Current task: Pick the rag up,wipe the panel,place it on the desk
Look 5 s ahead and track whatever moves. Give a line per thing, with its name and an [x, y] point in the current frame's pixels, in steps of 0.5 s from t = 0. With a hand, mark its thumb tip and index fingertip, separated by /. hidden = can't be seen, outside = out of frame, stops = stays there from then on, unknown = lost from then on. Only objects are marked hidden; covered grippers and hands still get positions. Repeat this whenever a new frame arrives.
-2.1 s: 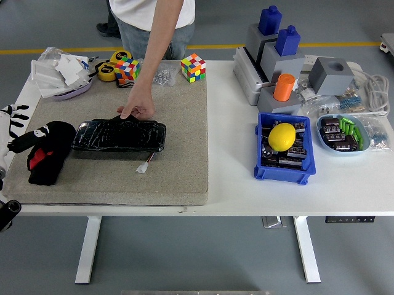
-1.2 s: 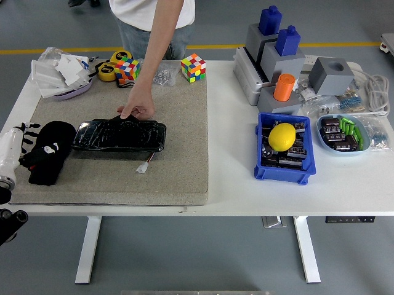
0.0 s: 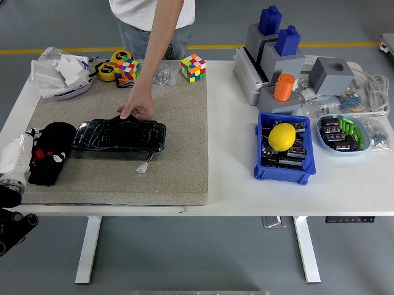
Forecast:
black rag with red tag: [51, 152] [50, 153] [47, 152] [44, 141] [52, 135] [63, 136] [83, 136] [110, 136] [132, 140] [142, 141] [125, 139]
left robot hand: [63, 148]/[49, 132] [59, 146]/[48, 133] [56, 142]/[46, 131] [53, 130]/[43, 120] [61, 124]/[51, 112] [73, 125]/[64, 114] [94, 127]/[85, 114] [120, 126]/[114, 113] [143, 131]/[140, 117] [153, 133]/[150, 119] [136, 130]/[132, 117]

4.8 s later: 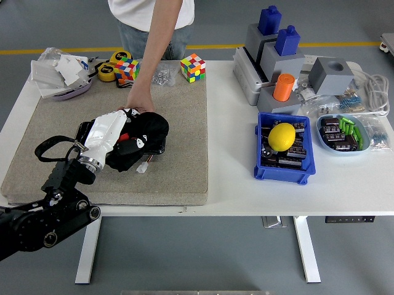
black rag with red tag: [136, 140] [110, 137] [78, 137] [79, 136] [101, 138] [125, 139] [136, 140] [128, 140] [111, 139] [93, 139] [76, 136]
left robot hand: [147, 132]/[143, 118] [120, 128]/[115, 114] [88, 127]/[80, 114] [90, 127]/[82, 114] [111, 129]/[105, 115] [135, 130]/[132, 116] [147, 132]/[144, 117] [138, 132]/[135, 117] [121, 131]/[116, 116] [102, 130]/[96, 116] [86, 127]/[78, 113]

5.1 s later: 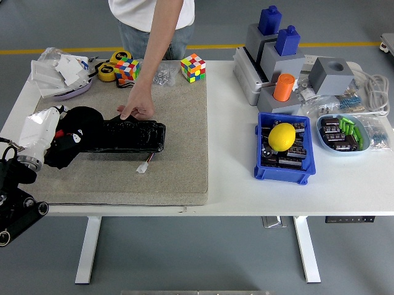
black rag with red tag: [73, 136] [84, 137] [120, 140] [132, 141] [138, 141] [113, 135] [87, 137] [64, 138] [45, 140] [37, 147] [33, 147]
left robot hand: [83, 127]/[75, 112] [95, 128]/[87, 114] [130, 132]/[127, 117] [142, 132]/[140, 117] [148, 133]/[146, 118] [124, 127]/[119, 112] [97, 128]/[90, 114] [74, 129]/[65, 114] [54, 130]/[44, 117] [45, 136]/[35, 125] [40, 138]/[30, 127]

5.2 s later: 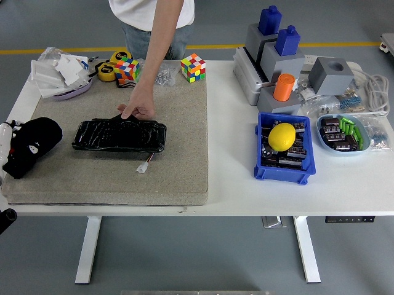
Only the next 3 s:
black rag with red tag: [33, 146] [35, 149] [37, 151] stops
left robot hand: [39, 138]/[30, 126] [42, 139]/[27, 123] [45, 136]/[24, 116] [46, 120]/[21, 100] [36, 90]/[12, 75] [14, 67]/[2, 61] [2, 97]/[1, 69]

